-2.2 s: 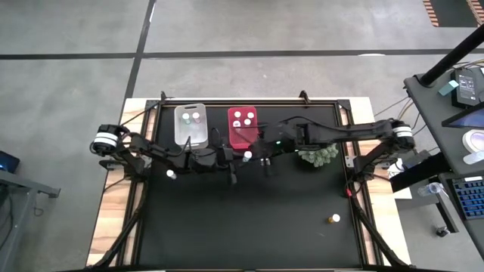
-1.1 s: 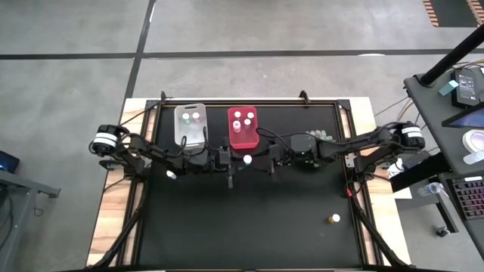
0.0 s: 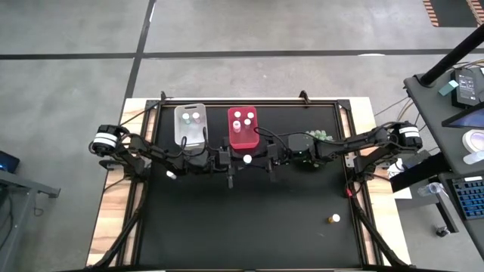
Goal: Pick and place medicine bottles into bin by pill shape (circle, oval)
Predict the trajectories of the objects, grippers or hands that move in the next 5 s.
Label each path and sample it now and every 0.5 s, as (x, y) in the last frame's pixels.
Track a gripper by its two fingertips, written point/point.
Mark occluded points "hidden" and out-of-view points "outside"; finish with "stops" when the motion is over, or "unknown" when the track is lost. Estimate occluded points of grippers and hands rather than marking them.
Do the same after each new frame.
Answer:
light blue bottle with white cap: (247, 159) (249, 162) (258, 163) (257, 163) (257, 163) (251, 159) (240, 151) (210, 130) (194, 123) hidden hidden
left gripper: (249, 157)/(249, 163) (249, 156)/(250, 167) (247, 154)/(248, 166) (253, 156)/(255, 168) (257, 158)/(258, 167) (250, 155)/(252, 162) (239, 148)/(242, 154) (208, 128)/(213, 133) (193, 123)/(198, 126) stops
right gripper: (247, 156)/(247, 165) (249, 159)/(249, 165) (259, 160)/(259, 167) (259, 160)/(259, 167) (259, 160)/(259, 167) (259, 156)/(259, 164) (260, 148)/(260, 160) stops

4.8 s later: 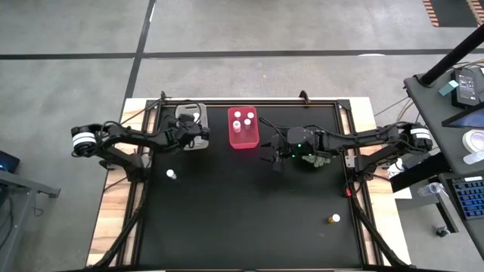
left gripper: (195, 125)/(200, 128) (195, 125)/(200, 128) (194, 121)/(203, 127) (200, 118)/(208, 126) (208, 134)/(214, 144) (214, 149)/(217, 159) (217, 157)/(217, 168) (219, 158)/(220, 169) stops
right gripper: (260, 146)/(260, 158) (260, 146)/(260, 158) (260, 146)/(260, 158) (261, 147)/(261, 159) (265, 158)/(266, 170) (276, 176)/(279, 187) (291, 194)/(298, 203) (307, 202)/(314, 212) (322, 211)/(331, 220) (328, 214)/(336, 223) (329, 216)/(335, 222)

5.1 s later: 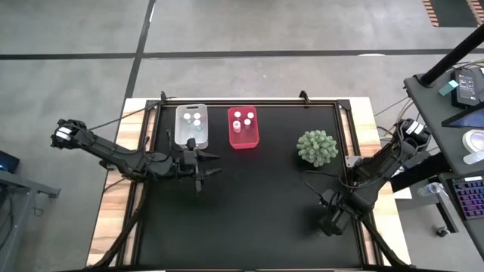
left gripper: (221, 157)/(222, 169) (221, 157)/(222, 169) (221, 157)/(223, 169) (223, 160)/(225, 173) (223, 160)/(225, 173) (223, 160)/(225, 173) (223, 160)/(225, 173) (223, 160)/(225, 173) (223, 160)/(225, 173) (227, 162)/(228, 175) (235, 168)/(236, 181)
right gripper: (329, 216)/(335, 222) (325, 216)/(331, 221) (318, 214)/(324, 220) (321, 212)/(327, 217) (321, 213)/(327, 218) (321, 213)/(327, 218) (321, 213)/(327, 218) (321, 213)/(327, 218) (321, 213)/(327, 218) (312, 208)/(317, 213) (289, 195)/(292, 201)

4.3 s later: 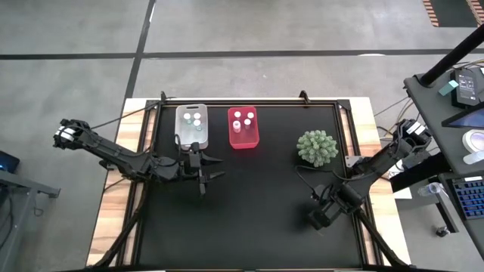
left gripper: (223, 160)/(225, 173) (232, 166)/(233, 178) (240, 171)/(241, 184) (248, 175)/(248, 188) (253, 175)/(253, 187) (253, 176)/(253, 186) (253, 178)/(253, 185) (254, 181)/(253, 187) stops
right gripper: (321, 213)/(327, 218) (298, 200)/(302, 206) (275, 187)/(278, 193) (256, 177)/(258, 183) (255, 176)/(256, 182) (255, 176)/(256, 182) (256, 176)/(258, 183) (264, 175)/(266, 185) (268, 175)/(270, 188) (265, 177)/(266, 190) (261, 178)/(263, 192)

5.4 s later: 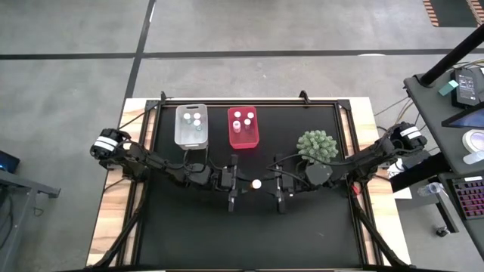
orange bottle with white cap: (256, 184) (262, 184) (265, 181) (265, 181) (265, 180) (261, 174) (242, 157) (213, 135) (192, 123) (188, 126) (189, 129)
left gripper: (256, 181)/(255, 189) (255, 179)/(252, 193) (260, 175)/(259, 187) (266, 174)/(266, 186) (266, 177)/(266, 184) (262, 171)/(263, 178) (242, 154)/(244, 160) (211, 134)/(216, 138) (189, 123)/(195, 126) (186, 125)/(191, 129) (186, 126)/(193, 131)
right gripper: (256, 179)/(257, 191) (261, 181)/(262, 188) (265, 177)/(266, 184) (266, 177)/(267, 184) (266, 177)/(267, 184) (266, 171)/(266, 185) (268, 159)/(269, 174) (269, 154)/(268, 168) (268, 151)/(267, 165) stops

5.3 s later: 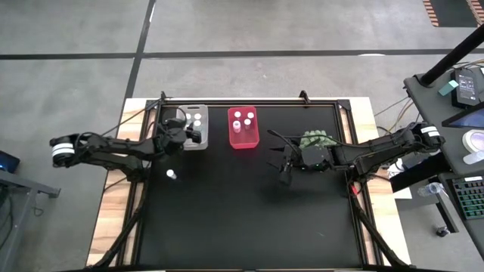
left gripper: (185, 123)/(196, 130) (202, 119)/(208, 126) (200, 142)/(199, 150) (196, 161)/(189, 170) (181, 167)/(172, 176) (177, 169)/(168, 178) (176, 171)/(168, 179) (176, 173)/(170, 178) (176, 173)/(171, 178) (192, 173)/(187, 177) (215, 168)/(210, 172)

